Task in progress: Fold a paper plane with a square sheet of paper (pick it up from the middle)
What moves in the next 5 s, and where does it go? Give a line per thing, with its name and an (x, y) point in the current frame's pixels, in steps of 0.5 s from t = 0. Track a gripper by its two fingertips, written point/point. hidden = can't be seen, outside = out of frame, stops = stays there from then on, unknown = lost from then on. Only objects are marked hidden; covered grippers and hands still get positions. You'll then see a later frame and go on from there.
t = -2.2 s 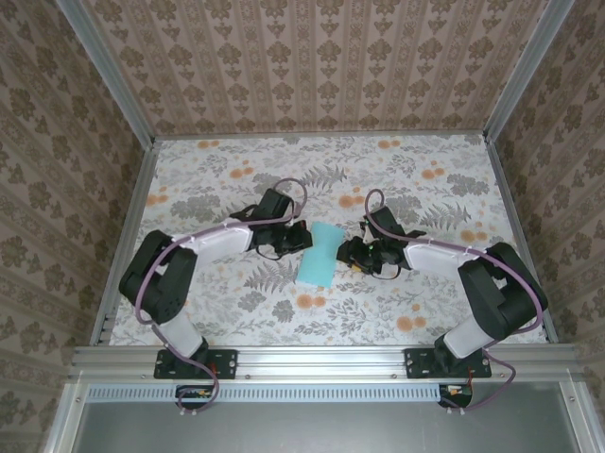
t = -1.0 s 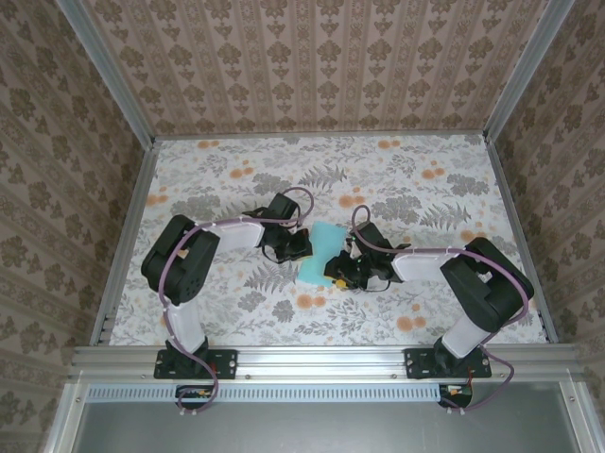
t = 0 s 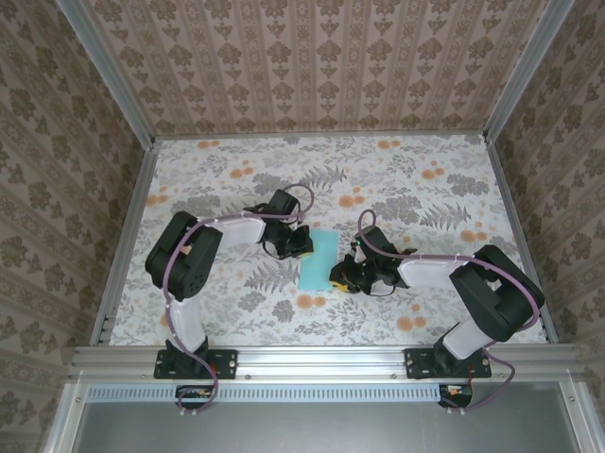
robot's left gripper: (310, 252)/(310, 252) (310, 252)/(310, 252) (310, 252)/(310, 252) (310, 252)/(310, 252) (310, 252)/(310, 252) (310, 252)/(310, 252) (310, 252)/(310, 252) (310, 247)/(311, 247) (313, 266)/(313, 266) (313, 267)/(313, 267) (308, 246)/(308, 246)
robot's right gripper: (329, 281)/(333, 284) (329, 280)/(336, 284) (324, 275)/(330, 279) (325, 280)/(329, 283) (329, 283)/(330, 283) (328, 278)/(328, 278) (326, 277)/(326, 277) (331, 283)/(331, 283) (329, 279)/(329, 279) (324, 274)/(324, 274) (325, 275)/(325, 275)

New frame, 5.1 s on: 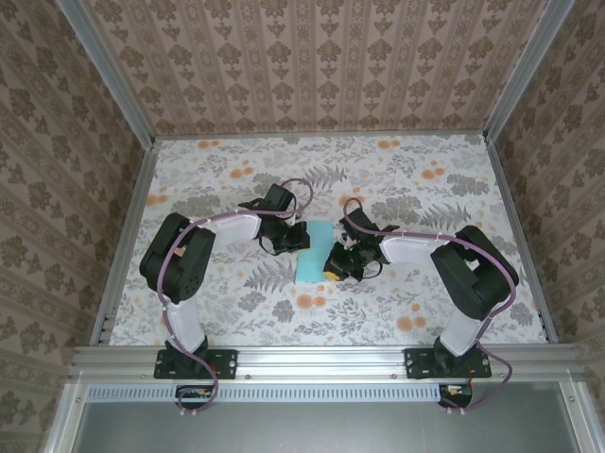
robot's left gripper: (307, 247)/(307, 247) (309, 247)/(309, 247) (313, 250)/(313, 250) (313, 250)/(313, 250) (314, 250)/(314, 250) (314, 250)/(314, 250) (314, 250)/(314, 250) (314, 250)/(314, 250) (314, 250)/(314, 250) (303, 242)/(305, 242) (287, 245)/(289, 244)
robot's right gripper: (325, 275)/(325, 275) (332, 284)/(332, 284) (328, 276)/(328, 276) (322, 271)/(322, 271) (318, 269)/(318, 269) (318, 271)/(318, 271) (318, 271)/(318, 271) (317, 271)/(317, 271) (316, 271)/(316, 271) (311, 269)/(318, 272) (307, 266)/(318, 272)

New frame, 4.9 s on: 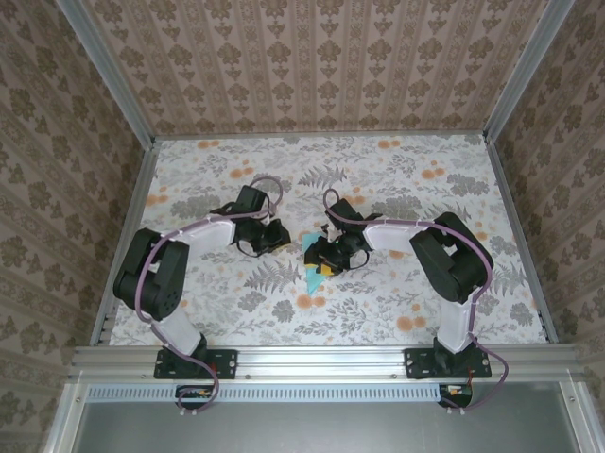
robot's left gripper: (286, 244)/(288, 243) (297, 254)/(298, 254) (310, 261)/(310, 261) (308, 268)/(308, 268) stops
robot's right gripper: (307, 267)/(318, 272) (311, 269)/(318, 272) (316, 272)/(317, 272) (316, 271)/(316, 271) (320, 270)/(321, 271) (331, 257)/(331, 257) (341, 245)/(341, 245) (318, 275)/(318, 275) (313, 282)/(314, 282) (311, 285)/(311, 285) (315, 293)/(315, 293)

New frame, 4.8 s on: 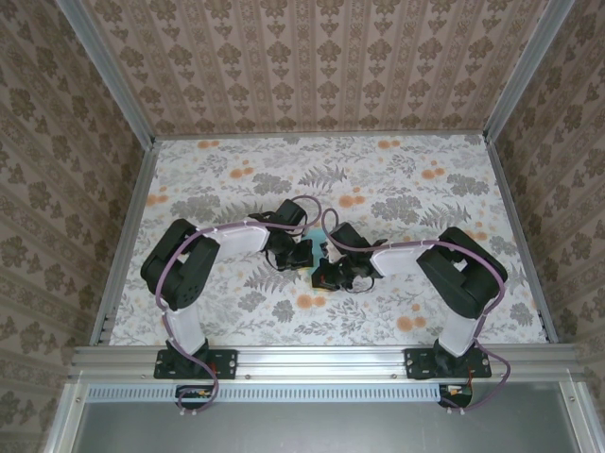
robot's left gripper: (308, 267)/(308, 267) (308, 267)/(308, 267) (307, 259)/(307, 259) (306, 259)/(306, 259) (310, 273)/(310, 273) (309, 274)/(309, 274) (309, 274)/(309, 274) (307, 262)/(307, 262) (303, 258)/(303, 258) stops
robot's right gripper: (312, 288)/(312, 288) (319, 284)/(319, 284) (319, 267)/(319, 267) (318, 266)/(318, 266) (315, 265)/(315, 265) (314, 266)/(314, 266) (337, 242)/(337, 242) (340, 239)/(348, 244) (328, 256)/(337, 260) (322, 254)/(328, 257) (316, 251)/(320, 254)

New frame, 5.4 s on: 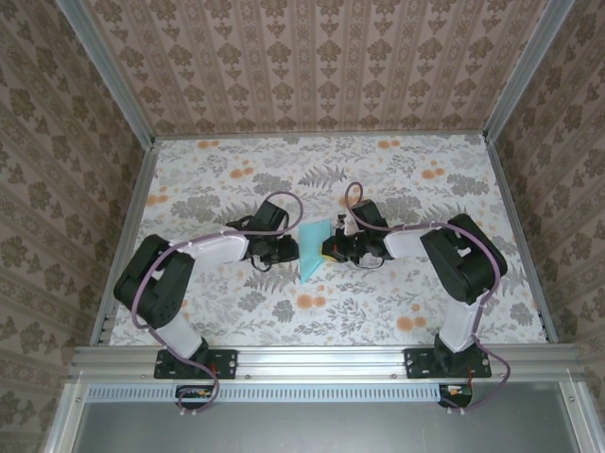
turquoise paper sheet: (314, 246) (326, 244) (337, 243) (336, 241) (335, 243) (335, 243) (336, 243) (336, 243) (336, 244) (337, 245) (337, 249)
robot's left gripper: (289, 255)/(294, 254) (266, 224)/(292, 221) (288, 227)/(310, 234) (309, 238)/(324, 253) (320, 250)/(329, 261) (324, 253)/(327, 257) (323, 252)/(326, 256) (321, 252)/(327, 262) (325, 252)/(329, 259) stops
robot's right gripper: (320, 253)/(320, 254) (329, 232)/(329, 232) (340, 239)/(340, 239) (340, 247)/(340, 247) (338, 248)/(338, 248) (338, 248)/(339, 248) (340, 242)/(346, 251) (341, 245)/(343, 248) (340, 246)/(342, 248) (341, 244)/(343, 247) (344, 232)/(354, 243)

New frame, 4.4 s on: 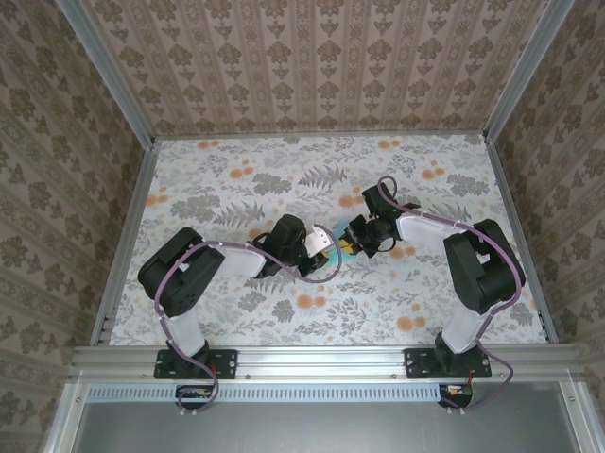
robot's right gripper: (341, 245)/(343, 247) (342, 232)/(352, 244) (345, 239)/(353, 247) (338, 246)/(346, 252) (335, 245)/(343, 251) (336, 247)/(345, 253) (331, 245)/(345, 253) (330, 245)/(345, 254) (331, 246)/(345, 254) stops

